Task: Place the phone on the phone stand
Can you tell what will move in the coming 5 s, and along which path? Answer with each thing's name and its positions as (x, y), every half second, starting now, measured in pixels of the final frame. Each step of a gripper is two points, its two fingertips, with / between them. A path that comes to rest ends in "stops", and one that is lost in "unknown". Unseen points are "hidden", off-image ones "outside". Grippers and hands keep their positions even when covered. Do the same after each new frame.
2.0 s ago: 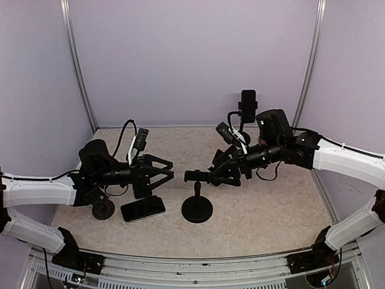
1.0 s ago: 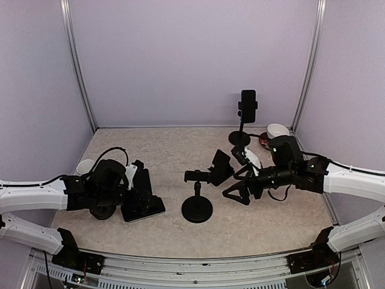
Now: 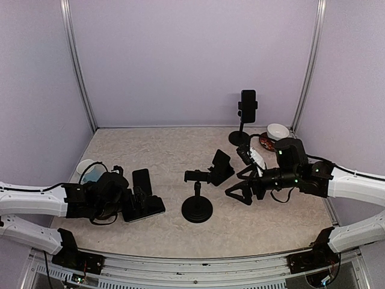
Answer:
black phone: (143, 208) (143, 208) (144, 210) (147, 211) (151, 213) (153, 215) (159, 216) (163, 217) (165, 219) (169, 221) (169, 225)
robot's left gripper: (122, 200)/(145, 196) (123, 200)/(147, 200) (126, 203)/(149, 202) (131, 207)/(154, 205) (134, 209)/(158, 208) (135, 212)/(160, 214) (147, 214)/(172, 221) (149, 214)/(174, 224) (149, 216)/(172, 226) (159, 218)/(177, 227) (158, 220)/(176, 229)
robot's right gripper: (226, 192)/(238, 176) (226, 192)/(238, 176) (226, 203)/(235, 187) (212, 225)/(221, 210) (206, 230)/(216, 219) (207, 225)/(217, 212) (208, 223)/(218, 209) (210, 222)/(220, 208) stops

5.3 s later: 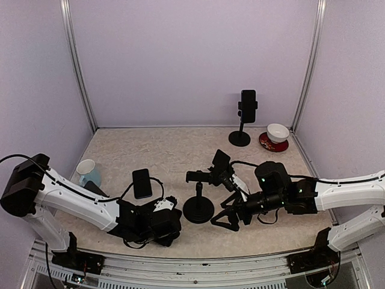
black phone: (168, 228) (172, 235) (172, 236) (174, 238) (175, 238) (175, 238) (176, 241) (177, 242) stops
robot's left gripper: (157, 222)/(174, 232) (165, 227)/(172, 232) (156, 226)/(180, 240) (161, 232)/(184, 245) (161, 235)/(182, 245) (163, 236)/(182, 244) (164, 230)/(180, 238) (161, 234)/(186, 248) (160, 243)/(185, 257) (163, 247)/(185, 259) (164, 247)/(184, 258)
robot's right gripper: (212, 221)/(222, 206) (209, 221)/(217, 207) (207, 222)/(216, 209) (208, 223)/(217, 210) (208, 224)/(217, 210) (208, 224)/(217, 210) (206, 224)/(215, 211) stops

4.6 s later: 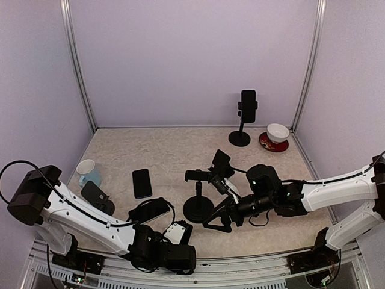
black phone: (178, 242) (179, 243) (181, 241) (182, 241) (183, 241) (185, 241) (185, 241) (185, 241) (191, 242) (197, 245) (199, 246)
robot's left gripper: (164, 247)/(185, 259) (164, 247)/(184, 257) (168, 237)/(187, 248) (168, 240)/(187, 252) (170, 240)/(191, 253) (173, 240)/(193, 250) (174, 240)/(192, 250) (170, 241)/(188, 253) (176, 240)/(194, 255) (185, 244)/(202, 262) (187, 244)/(203, 263)
robot's right gripper: (204, 224)/(213, 212) (204, 224)/(213, 212) (204, 223)/(213, 212) (204, 223)/(214, 212) (205, 225)/(215, 213) (205, 225)/(215, 213) (205, 224)/(215, 213) (206, 225)/(218, 215) (207, 225)/(218, 219) (207, 236)/(211, 232) (207, 241)/(208, 240)

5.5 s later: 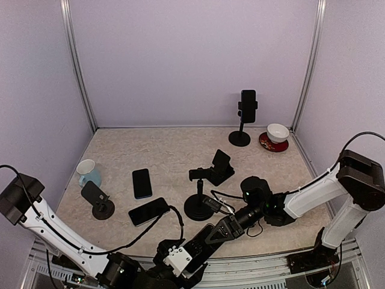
black phone: (199, 247) (209, 218) (225, 200) (238, 195) (238, 195) (236, 198) (231, 206) (228, 223) (227, 235) (228, 240) (228, 238)
robot's left gripper: (184, 241)/(206, 264) (162, 227)/(186, 249) (177, 216)/(195, 238) (201, 206)/(211, 223) (211, 203)/(215, 211) (213, 204)/(213, 205) (211, 211)/(211, 213) (211, 228)/(211, 229) (208, 236)/(209, 237) (210, 240)/(211, 242) (208, 225)/(215, 249)
robot's right gripper: (206, 242)/(206, 242) (211, 219)/(211, 218) (239, 203)/(238, 201) (251, 198)/(250, 196) (252, 198)/(251, 196) (250, 199)/(249, 197) (255, 204)/(248, 177) (223, 222)/(221, 196) (226, 238)/(220, 221) (222, 240)/(219, 235) (223, 239)/(222, 237)

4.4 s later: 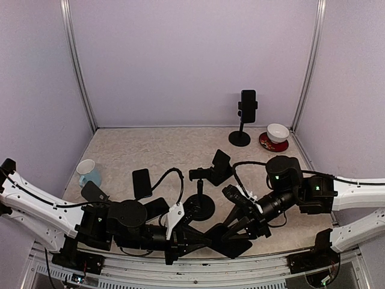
black phone: (228, 240) (228, 238) (230, 223) (230, 208) (229, 206) (227, 208) (227, 213) (227, 220) (227, 223) (227, 222) (234, 212)
robot's left gripper: (209, 240)/(210, 241) (209, 230)/(214, 248) (203, 216)/(213, 248) (207, 214)/(218, 244) (209, 211)/(218, 233) (216, 227)/(217, 231) (217, 231)/(218, 233) (216, 237)/(216, 239) (215, 239)/(216, 240) (214, 230)/(218, 245) (191, 192)/(203, 218)
robot's right gripper: (222, 240)/(219, 233) (222, 241)/(221, 238) (230, 215)/(230, 212) (237, 197)/(236, 194) (236, 195)/(234, 192) (231, 199)/(229, 197) (233, 209)/(223, 194) (221, 211)/(214, 194) (215, 216)/(213, 210) (214, 215)/(213, 212) (227, 197)/(227, 194)

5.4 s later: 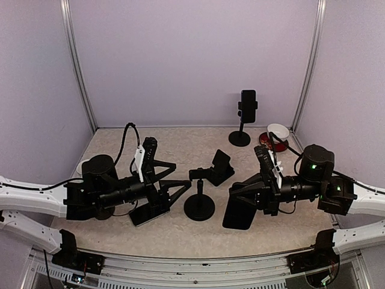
robot's left gripper: (176, 167)/(190, 184) (182, 169)/(191, 180) (192, 171)/(195, 176) (191, 170)/(196, 177) (191, 171)/(195, 177) (191, 174)/(194, 179) stops
robot's right gripper: (231, 194)/(231, 191) (235, 193)/(235, 191) (238, 190)/(238, 188) (237, 191)/(237, 188) (235, 192)/(235, 189) (234, 193)/(234, 190) (233, 193)/(233, 191) stops

